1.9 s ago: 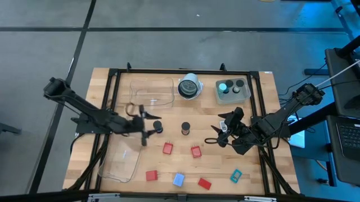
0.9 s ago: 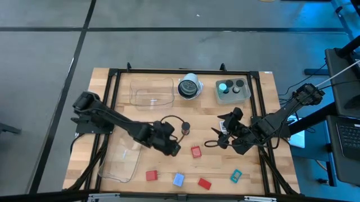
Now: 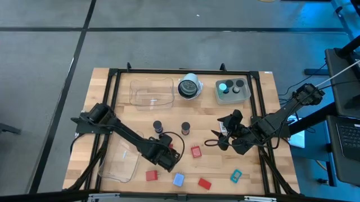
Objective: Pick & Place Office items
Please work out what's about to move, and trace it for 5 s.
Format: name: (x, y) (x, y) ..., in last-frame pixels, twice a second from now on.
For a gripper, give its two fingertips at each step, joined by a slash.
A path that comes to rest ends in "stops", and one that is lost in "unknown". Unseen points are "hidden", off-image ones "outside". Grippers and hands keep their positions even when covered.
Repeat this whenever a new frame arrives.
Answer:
red plug adapter: (168, 148) (168, 148) (168, 148) (171, 146) (160, 114) hidden hidden (151, 98) stops
robot's left gripper: (165, 145)/(173, 150) (166, 144)/(174, 149) (163, 144)/(170, 149) (168, 144)/(174, 149) (154, 111)/(161, 116) (142, 91)/(148, 94) (146, 93)/(152, 96) (145, 94)/(151, 97) (145, 95)/(152, 98) (146, 94)/(153, 97) (147, 92)/(154, 96)

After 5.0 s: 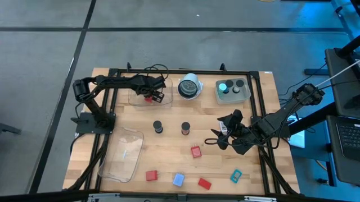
robot's left gripper: (147, 92)/(154, 96) (148, 86)/(156, 90) (169, 113)/(172, 121) (171, 161)/(170, 173) (163, 175)/(160, 188) (155, 166)/(155, 178) (153, 168)/(153, 180) (155, 167)/(154, 179) (153, 168)/(152, 179) (157, 160)/(158, 169) (150, 104)/(155, 111)
robot's right gripper: (211, 129)/(218, 119) (211, 130)/(217, 120) (211, 132)/(218, 122) (211, 132)/(218, 122) (211, 131)/(218, 122) (211, 131)/(218, 123) (211, 132)/(218, 124) (213, 139)/(218, 130) stops

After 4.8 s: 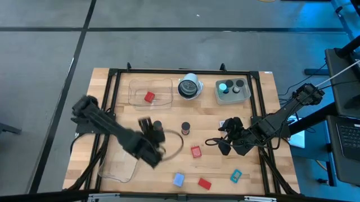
red plug adapter: hidden hidden (153, 94) (154, 96) (155, 99) (157, 102) stops
robot's left gripper: (156, 127)/(158, 136) (142, 92)/(148, 97) (145, 93)/(152, 96) (145, 95)/(151, 97) (147, 96)/(154, 98) (146, 91)/(154, 96) (148, 93)/(154, 98) (151, 110)/(156, 116) (150, 116)/(155, 123) stops
robot's right gripper: (213, 139)/(218, 130) (213, 139)/(218, 130) (213, 139)/(218, 130) (213, 138)/(218, 129) (213, 138)/(218, 129) (213, 138)/(218, 129) (214, 147)/(219, 137) (208, 151)/(215, 143) (195, 152)/(205, 146) (190, 154)/(198, 147) (190, 154)/(198, 145)

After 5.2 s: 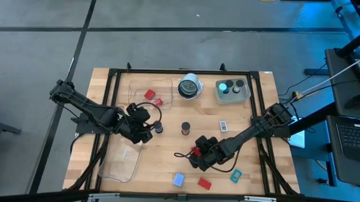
red plug adapter: (196, 151) hidden hidden hidden hidden hidden (189, 139) (183, 126) (184, 121) stops
robot's left gripper: (150, 116)/(155, 124) (150, 115)/(155, 123) (150, 115)/(155, 123) (150, 115)/(155, 123) (150, 115)/(155, 123) (151, 115)/(155, 123) (163, 118)/(168, 125) (173, 121)/(176, 128) (179, 120)/(182, 127) (176, 118)/(179, 125) (179, 117)/(182, 124)
robot's right gripper: (190, 154)/(200, 147) (191, 154)/(200, 145) (193, 154)/(198, 142) (193, 156)/(197, 143) (194, 154)/(198, 145) (195, 153)/(199, 146) (183, 138)/(186, 129) (179, 128)/(182, 120) (179, 125)/(182, 116) stops

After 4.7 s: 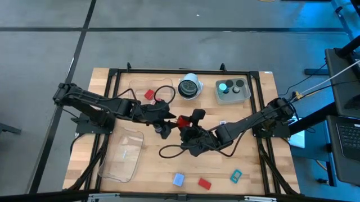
red plug adapter: (183, 122) (182, 122) (182, 122) (183, 124) (181, 120) (165, 100) (148, 95) (143, 95) hidden (141, 97) (141, 97)
robot's left gripper: (176, 117)/(180, 124) (179, 118)/(182, 124) (180, 120)/(182, 123) (179, 121)/(181, 125) (180, 117)/(182, 120) (158, 93)/(162, 95) (140, 94)/(144, 96) (138, 96)/(142, 97) (139, 95)/(143, 96) (139, 95)/(144, 98) (142, 89)/(147, 92)
robot's right gripper: (178, 125)/(181, 116) (177, 125)/(180, 117) (178, 124)/(181, 116) (175, 132)/(180, 119) (188, 140)/(192, 123) (206, 140)/(211, 125) (206, 140)/(212, 125) (206, 139)/(212, 124) (206, 139)/(212, 124) (206, 139)/(212, 124) (210, 150)/(215, 135)

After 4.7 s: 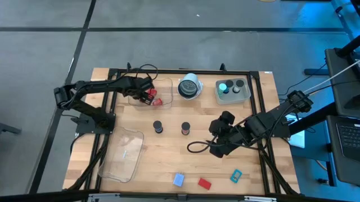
robot's left gripper: (138, 94)/(143, 97) (148, 93)/(152, 96) (159, 117)/(162, 122) (162, 135)/(164, 141) (166, 128)/(168, 134) (166, 130)/(166, 141) (159, 122)/(159, 133) (157, 120)/(157, 130) (158, 119)/(159, 129) stops
robot's right gripper: (207, 141)/(212, 126) (211, 156)/(216, 141) (209, 164)/(213, 148) (210, 172)/(211, 155) (208, 170)/(211, 155) (207, 168)/(210, 152) (206, 161)/(209, 146) stops

